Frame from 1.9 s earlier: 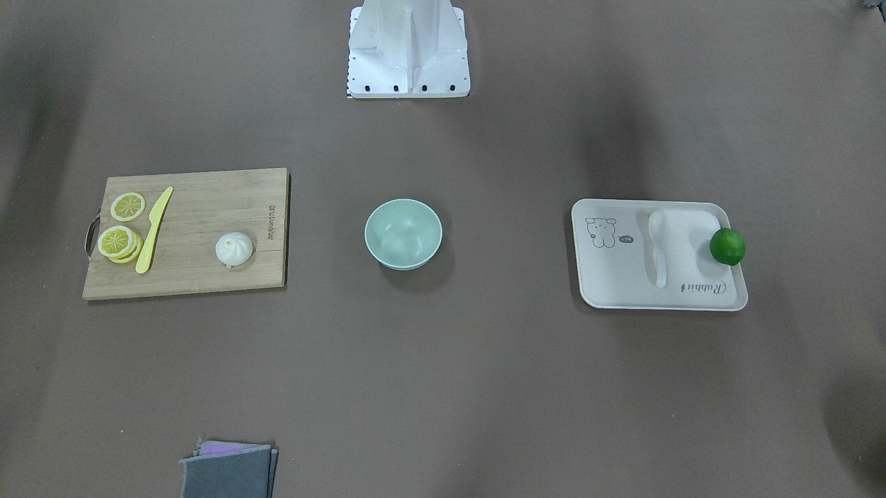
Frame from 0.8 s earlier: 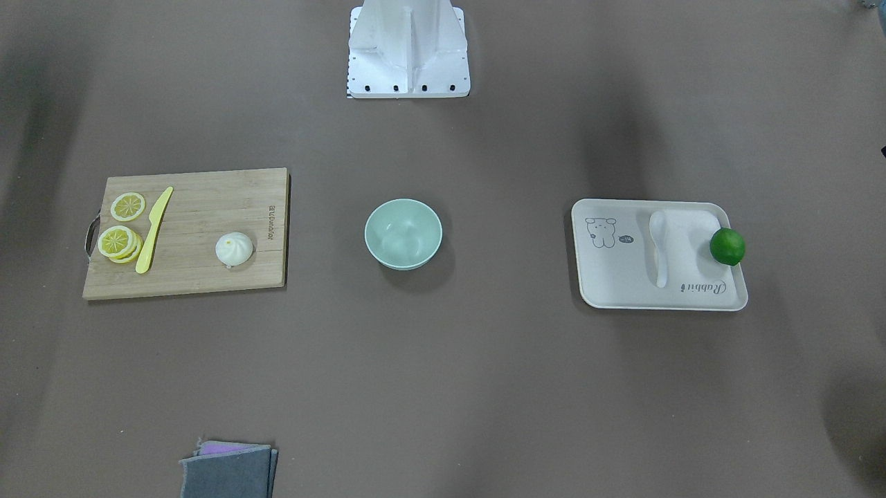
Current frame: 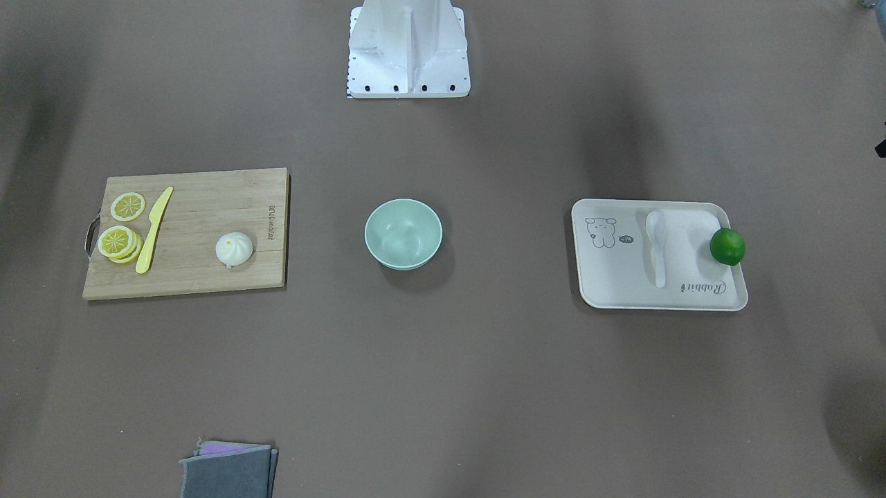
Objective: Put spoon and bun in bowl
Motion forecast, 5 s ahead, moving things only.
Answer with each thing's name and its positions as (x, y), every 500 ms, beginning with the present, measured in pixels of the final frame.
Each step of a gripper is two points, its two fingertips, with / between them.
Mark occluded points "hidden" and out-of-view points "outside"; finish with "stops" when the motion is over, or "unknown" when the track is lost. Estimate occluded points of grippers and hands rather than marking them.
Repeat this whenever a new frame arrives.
robot's left gripper: outside/(882, 155) outside/(882, 157) outside/(872, 163) outside/(840, 183) (807, 222)/(758, 219) (747, 245)/(699, 242) (703, 256)/(661, 252) (678, 256)/(644, 252) (668, 257)/(648, 254) (660, 256)/(652, 255) (621, 251)/(612, 250)
robot's right gripper: outside outside outside outside outside (60, 197)/(5, 208) (103, 200)/(50, 212) (133, 197)/(82, 213) (152, 195)/(102, 211) (157, 195)/(107, 211) (174, 200)/(124, 216)

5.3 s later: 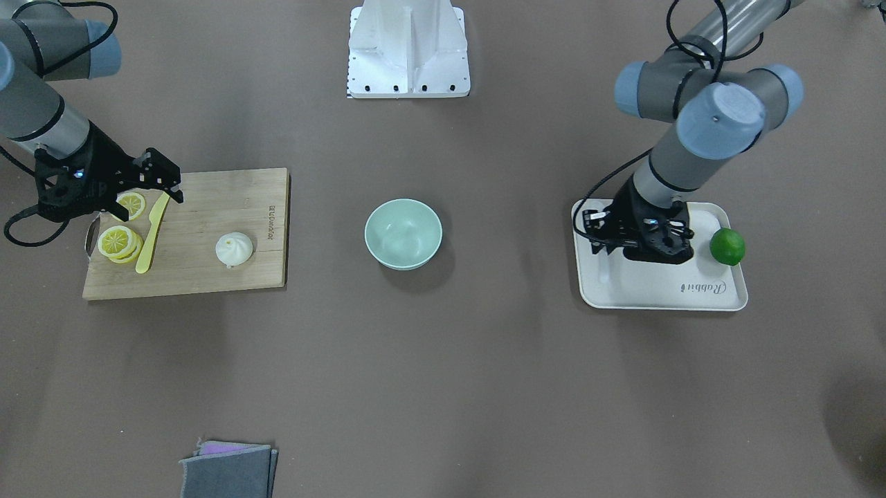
white spoon: hidden hidden (427, 240) (413, 246) (407, 249) stops
white bun: (234, 249) (234, 249) (234, 249) (234, 249) (234, 249) (235, 249) (295, 237) (354, 224) (385, 223) (406, 225) (404, 225)
robot's left gripper: (567, 243)/(559, 242) (485, 228)/(476, 227) (425, 242)/(416, 242) (413, 248)/(404, 248) (419, 247)/(397, 247) (434, 243)/(384, 243) (461, 237)/(410, 236) (559, 236)/(508, 227) (627, 239)/(575, 228) (640, 242)/(588, 231) (720, 243)/(664, 231)
robot's right gripper: (195, 203)/(145, 220) (231, 212)/(183, 228) (238, 227)/(195, 241) (236, 234)/(208, 243) (226, 238)/(224, 239) (229, 238)/(229, 238) (254, 235)/(253, 236) (340, 217)/(340, 217) (398, 208)/(398, 209) (402, 207)/(377, 220) (334, 208)/(284, 231)

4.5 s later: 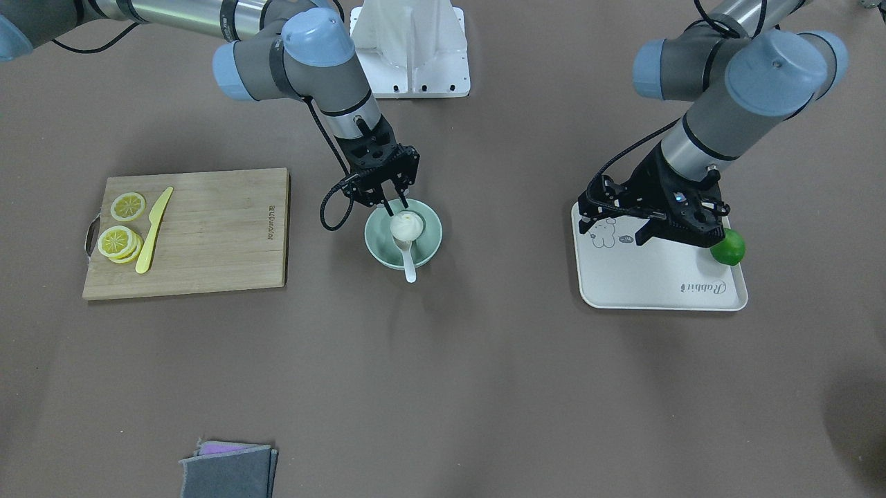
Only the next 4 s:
robot's left gripper: (638, 241)/(586, 230) (706, 243)/(651, 232) (866, 224)/(806, 209) outside/(864, 181) outside/(864, 173) outside/(859, 174) stops
robot's right gripper: (404, 207)/(381, 219) (345, 206)/(296, 229) (187, 225)/(133, 249) (11, 208)/outside outside outside stops

